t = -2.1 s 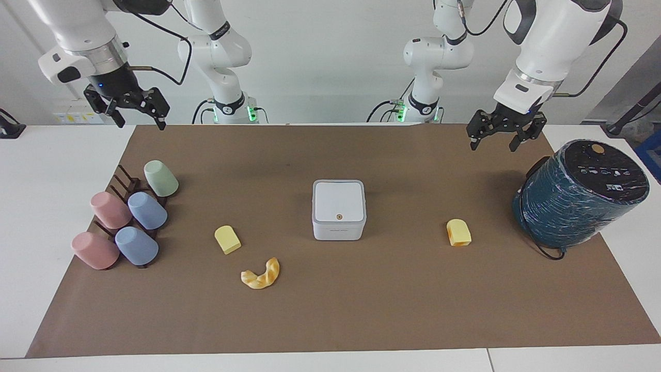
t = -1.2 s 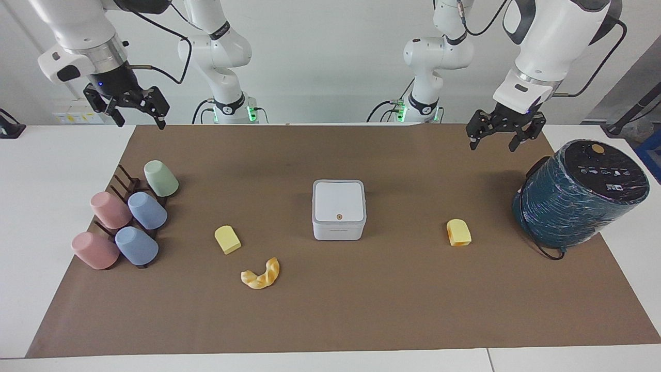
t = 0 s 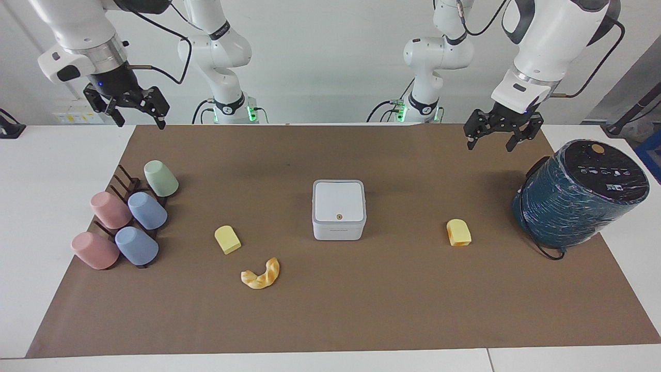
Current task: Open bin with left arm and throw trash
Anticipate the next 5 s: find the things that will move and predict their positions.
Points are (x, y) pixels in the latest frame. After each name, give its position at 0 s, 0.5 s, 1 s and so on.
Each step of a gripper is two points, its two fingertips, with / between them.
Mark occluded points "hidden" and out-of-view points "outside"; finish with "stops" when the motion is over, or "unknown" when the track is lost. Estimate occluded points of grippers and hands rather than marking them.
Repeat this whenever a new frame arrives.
robot's left gripper: (472, 147)/(508, 149) (470, 147)/(506, 149) (450, 147)/(486, 151) (409, 168)/(428, 169) (387, 191)/(388, 191) (362, 199)/(362, 199) (346, 210)/(346, 210) (340, 219)/(340, 219) (340, 220)/(340, 220) (346, 209)/(346, 209) (355, 176)/(355, 176)
robot's right gripper: (123, 124)/(161, 127) (123, 124)/(161, 127) (123, 124)/(161, 127) (123, 124)/(161, 127) (123, 124)/(161, 127) (123, 124)/(161, 127) (123, 124)/(161, 127) (123, 124)/(161, 127) (123, 124)/(161, 127) (123, 124)/(161, 127) (132, 136)/(171, 136)

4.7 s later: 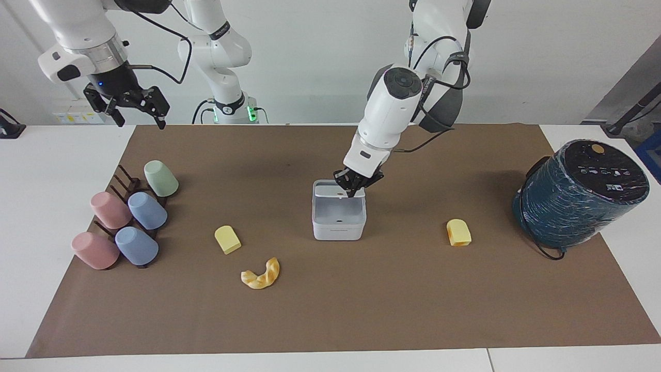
pale yellow sponge piece: (227, 239) (227, 239) (227, 239) (227, 239) (228, 239) (228, 241) (251, 218) (299, 208) (328, 202) (340, 205) (337, 209)
robot's left gripper: (349, 195)/(350, 195) (362, 161)/(362, 160) (439, 151)/(440, 151) (488, 154)/(488, 154) (487, 152)/(498, 151) (475, 156)/(510, 154) (477, 159)/(513, 158) (479, 161)/(515, 161) (467, 202)/(500, 202) (457, 229)/(487, 229) (449, 238)/(477, 238)
robot's right gripper: (123, 124)/(161, 127) (152, 158)/(190, 157) (178, 209)/(212, 198) (207, 238)/(236, 224) (214, 244)/(239, 231) (225, 240)/(229, 239) (249, 217)/(252, 216) (302, 205)/(304, 205) (335, 199)/(337, 199) (328, 199)/(342, 199) (323, 198)/(345, 197)

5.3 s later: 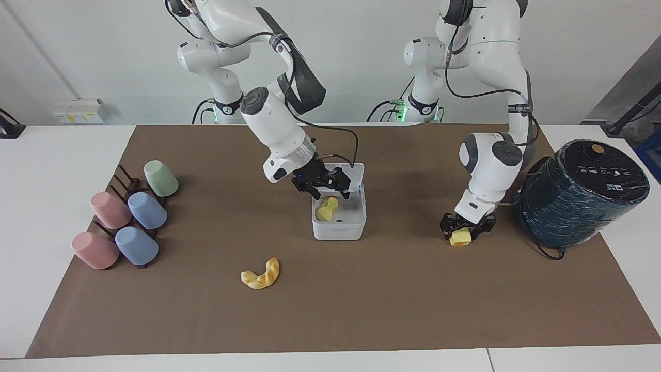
yellow-orange roll piece: (460, 234) (461, 235) (453, 233) (400, 218) (359, 205) (342, 204) (339, 201) (342, 211) (343, 216) stops
curved croissant: (261, 275) (261, 275) (261, 275) (261, 275) (261, 275) (260, 275) (257, 272) (250, 254) (277, 231) (319, 209) (335, 205)
robot's left gripper: (448, 239)/(472, 239) (463, 240)/(468, 240) (456, 237)/(459, 237) (392, 219)/(395, 219) (353, 206)/(356, 206) (337, 208)/(346, 206) (332, 202)/(361, 196) (335, 198)/(364, 191) (377, 197)/(407, 188) (459, 174)/(492, 169) (484, 139)/(519, 133)
robot's right gripper: (319, 199)/(346, 198) (268, 226)/(298, 222) (238, 252)/(269, 249) (242, 264)/(266, 274) (250, 264)/(270, 278) (255, 269)/(267, 277) (262, 273)/(263, 274) (255, 251)/(256, 252) (263, 234)/(264, 234) (324, 206)/(325, 206) (344, 201)/(345, 201)

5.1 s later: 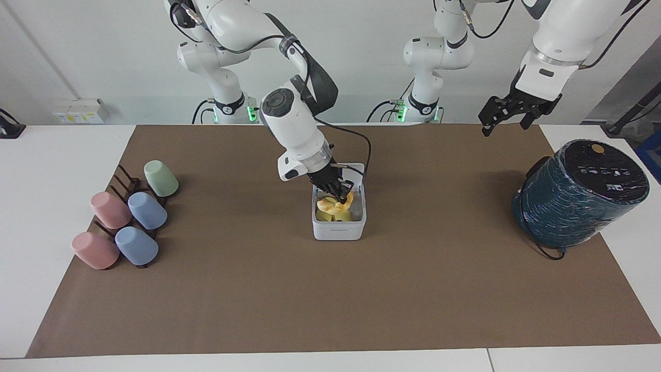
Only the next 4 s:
curved croissant: (337, 205) (343, 210) (351, 209) stops
robot's left gripper: (487, 134)/(523, 127) (504, 137)/(539, 131) (493, 140)/(528, 135) stops
robot's right gripper: (343, 202)/(344, 202) (336, 199)/(347, 203) (311, 204)/(338, 209) (234, 225)/(266, 230) (180, 197)/(216, 202) (141, 164)/(179, 170) (121, 125)/(159, 129) (132, 127)/(169, 130) (134, 129)/(171, 132)

